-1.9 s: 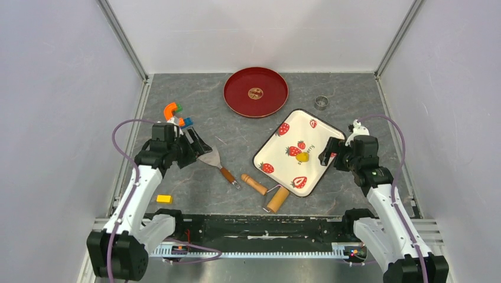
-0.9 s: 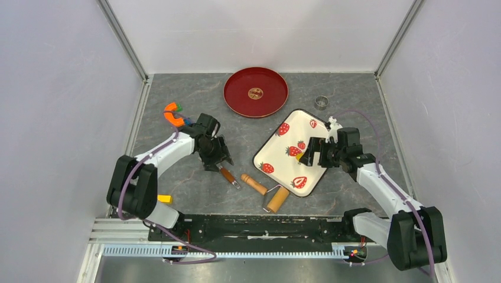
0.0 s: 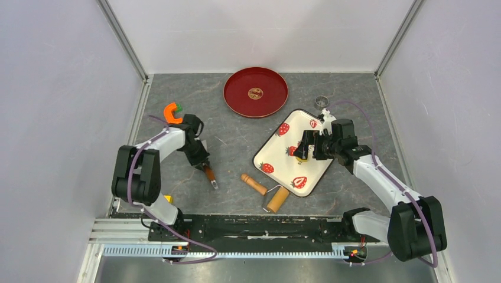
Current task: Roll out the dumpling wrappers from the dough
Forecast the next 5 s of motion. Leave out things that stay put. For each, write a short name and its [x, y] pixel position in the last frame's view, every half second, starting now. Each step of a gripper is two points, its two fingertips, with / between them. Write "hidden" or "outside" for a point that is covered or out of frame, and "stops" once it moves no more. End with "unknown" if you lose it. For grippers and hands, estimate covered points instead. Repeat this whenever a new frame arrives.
metal spatula with wooden handle: [202, 162] [177, 161] stops
wooden roller: [267, 193] [267, 193] [267, 193] [267, 193] [266, 191] [264, 181] [261, 170] [262, 159] [266, 148] [265, 138] [239, 131]
robot's left gripper: [208, 169]/[209, 168] [181, 171]/[187, 166] [184, 162]/[196, 154] [219, 168]/[231, 161] [211, 142]/[222, 133] [201, 141]/[211, 131] [190, 135]/[201, 126] [218, 123]/[226, 119] [254, 141]/[259, 139] [265, 150]/[268, 149] [258, 143]/[258, 143]
robot's right gripper: [294, 153]/[312, 152] [291, 145]/[309, 144] [286, 143]/[303, 141] [267, 157]/[283, 150] [248, 185]/[256, 172] [251, 187]/[253, 183] [245, 180]/[247, 176] [263, 126]/[267, 124] [261, 122]/[265, 119] [259, 123]/[263, 121] [254, 121]/[271, 113]

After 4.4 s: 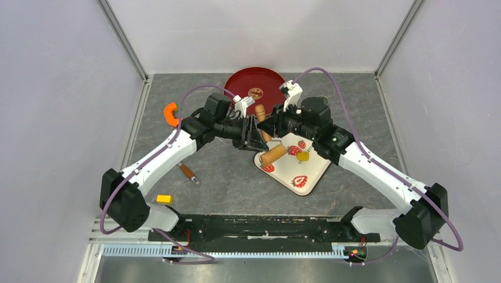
wooden roller: [268, 139] [242, 132] [216, 125] [207, 118] [208, 105] [207, 99] [204, 97] [202, 95] [219, 105] [237, 115] [257, 135]
robot's left gripper: [264, 149]/[268, 149] [260, 146]/[260, 146] [225, 125]/[225, 125] [199, 117]/[199, 117] [202, 110]/[202, 110] [198, 101]/[198, 101] [196, 99]/[196, 99] [195, 98]/[195, 98] [191, 95]/[201, 107] [204, 124]/[221, 137] [231, 137]/[249, 148]
robot's right gripper: [259, 123]/[263, 121] [252, 123]/[270, 114] [270, 105]/[287, 101] [259, 108]/[270, 111] [241, 104]/[246, 112] [231, 102]/[233, 110] [222, 106]/[222, 112] [219, 107]/[219, 111] [220, 109]/[221, 112] [247, 117]/[250, 119] [269, 136]/[273, 136]

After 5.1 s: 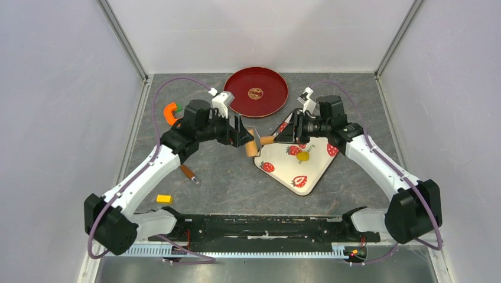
wooden roller: [263, 141] [264, 138] [264, 139] [265, 138] [263, 138] [260, 140] [258, 143] [258, 144] [263, 146] [287, 132] [302, 122]
robot's left gripper: [239, 133]/[254, 138] [256, 142]/[265, 143] [263, 148]/[267, 149] [262, 145]/[269, 147] [265, 146]/[265, 146] [258, 149]/[258, 149] [257, 152]/[257, 152] [256, 153]/[256, 153] [254, 148]/[264, 150] [252, 157]/[259, 152] [253, 173]/[257, 168]
robot's right gripper: [275, 139]/[279, 140] [277, 136]/[280, 138] [277, 134]/[280, 136] [277, 133]/[280, 136] [277, 132]/[280, 134] [274, 130]/[284, 133] [268, 134]/[278, 136] [263, 138]/[268, 138] [265, 139]/[269, 139] [296, 127]/[300, 127] [308, 119]/[313, 120]

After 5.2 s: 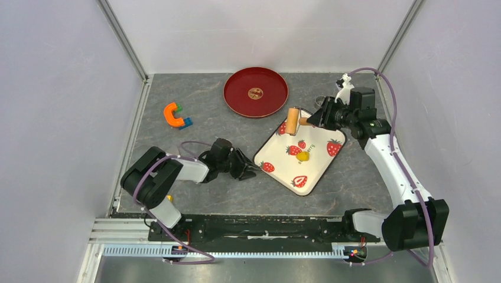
wooden roller: [303, 121] [304, 120] [301, 121] [302, 127] [299, 133] [293, 144] [289, 152] [287, 151] [283, 153] [280, 156] [278, 155]
strawberry-print tray: [299, 152] [301, 153] [289, 158] [283, 168] [283, 168] [283, 164] [283, 159] [280, 159] stops
yellow dough: [302, 157] [303, 158] [288, 163] [276, 174] [276, 174] [277, 169] [278, 163] [275, 164] stops
robot's left gripper: [256, 173]/[260, 168] [260, 168]/[260, 168] [243, 160]/[243, 160] [233, 158]/[239, 157] [235, 177]/[240, 174] [243, 170]/[243, 170] [243, 168]/[243, 168] [238, 166]/[238, 166] stops
robot's right gripper: [308, 119]/[314, 120] [310, 118]/[315, 119] [308, 119]/[313, 120] [308, 124]/[313, 125] [305, 130]/[310, 130] [299, 137]/[304, 137] [292, 146]/[298, 145] [291, 138]/[296, 137] [283, 147]/[289, 144] [280, 149]/[286, 146] [279, 149]/[285, 147]

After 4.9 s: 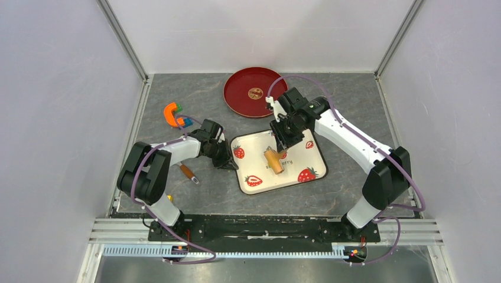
wooden roller: [278, 156] [278, 151] [279, 146] [278, 147] [277, 153] [277, 153] [278, 151] [278, 150] [275, 152] [273, 156] [270, 157]
robot's right gripper: [279, 150]/[285, 147] [284, 149]/[290, 146] [282, 140]/[288, 137] [277, 144]/[282, 140] [276, 149]/[281, 146] [275, 150]/[280, 146] [276, 151]/[281, 147] [277, 151]/[282, 147] [270, 145]/[275, 141] [270, 153]/[275, 149] [268, 159]/[273, 154]

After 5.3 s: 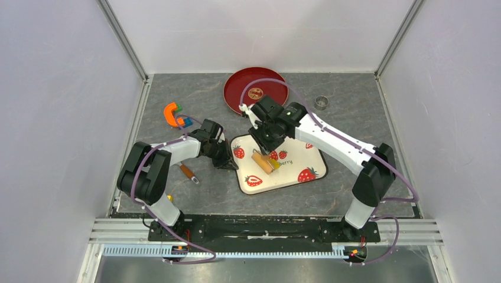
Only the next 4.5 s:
wooden roller: [266, 156] [269, 150] [275, 151] [277, 152] [276, 153] [272, 160] [269, 161] [268, 147] [274, 152] [275, 154]
robot's right gripper: [263, 152]/[268, 148] [268, 142]/[274, 138] [274, 151]/[279, 147] [274, 150]/[279, 146] [272, 151]/[278, 147] [265, 158]/[270, 154] [262, 162]/[267, 158] [266, 139]/[272, 135] [272, 147]/[277, 144] [271, 148]/[276, 145]

